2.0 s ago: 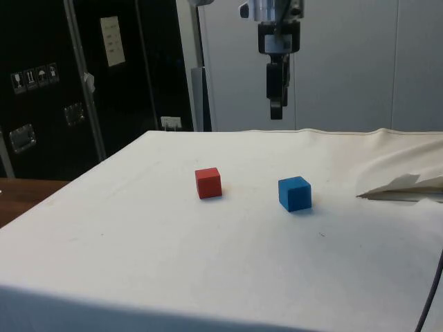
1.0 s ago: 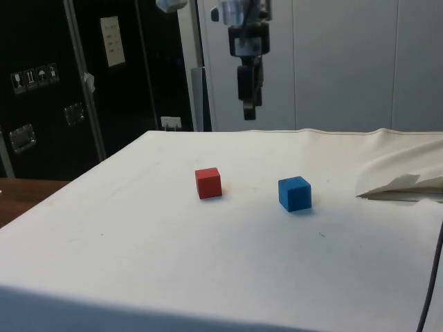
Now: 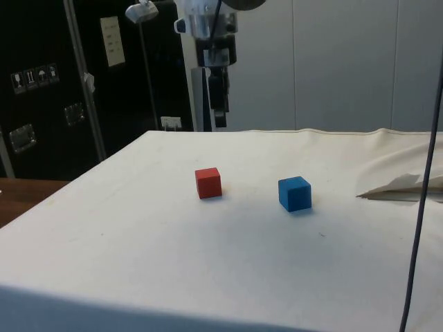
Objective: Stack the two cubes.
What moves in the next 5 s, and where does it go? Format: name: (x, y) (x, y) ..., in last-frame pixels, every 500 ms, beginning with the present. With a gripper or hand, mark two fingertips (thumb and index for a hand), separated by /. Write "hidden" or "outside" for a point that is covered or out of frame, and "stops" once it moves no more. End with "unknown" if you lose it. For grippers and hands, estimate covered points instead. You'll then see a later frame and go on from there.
red cube: (208, 183) (208, 183) (208, 183) (208, 183) (208, 183) (208, 183) (208, 183) (208, 184) (207, 177) (210, 161) (216, 142)
robot gripper: (221, 126)/(221, 114) (215, 133)/(215, 121) (198, 140)/(200, 127) (197, 150)/(199, 136) (201, 161)/(202, 147) (208, 177)/(207, 161) (212, 189)/(209, 173) (213, 195)/(210, 182) (212, 189)/(209, 178) (216, 171)/(211, 161) (221, 151)/(215, 143)
human hand: outside (38, 120)/(33, 131) (11, 98)/(6, 108) (81, 81)/(81, 90) (109, 59)/(111, 69) (121, 31)/(124, 39) (130, 28)/(135, 33) (138, 20)/(132, 24) (128, 8)/(121, 13) (125, 5)/(119, 11) (125, 4)/(120, 10)

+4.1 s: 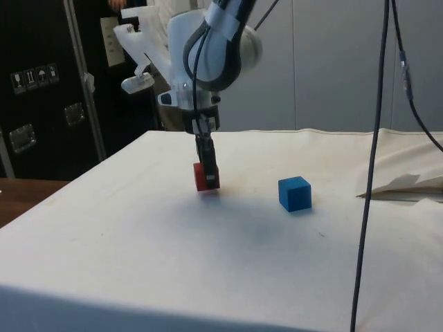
red cube: (206, 176) (211, 157) (217, 138) (229, 122) (246, 118) (263, 120) (280, 124) (293, 127) (295, 130) (296, 137) (293, 144)
robot gripper: (211, 187)/(208, 176) (217, 167)/(212, 158) (222, 147)/(216, 139) (235, 131)/(227, 125) (253, 127)/(243, 121) (271, 129)/(258, 123) (289, 133)/(275, 126) (304, 137)/(287, 130) (306, 141)/(289, 134) (306, 148)/(290, 140) (301, 156)/(287, 147)

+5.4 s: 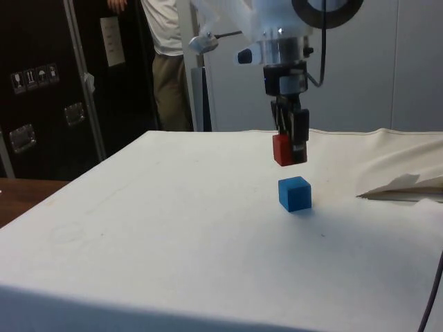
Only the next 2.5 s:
red cube: (290, 149) (289, 165) (289, 172) stops
robot gripper: (298, 161)/(285, 152) (298, 179)/(285, 168) (298, 187)/(286, 176) (299, 186)/(285, 171) (293, 182)/(280, 165) (278, 169)/(268, 152)

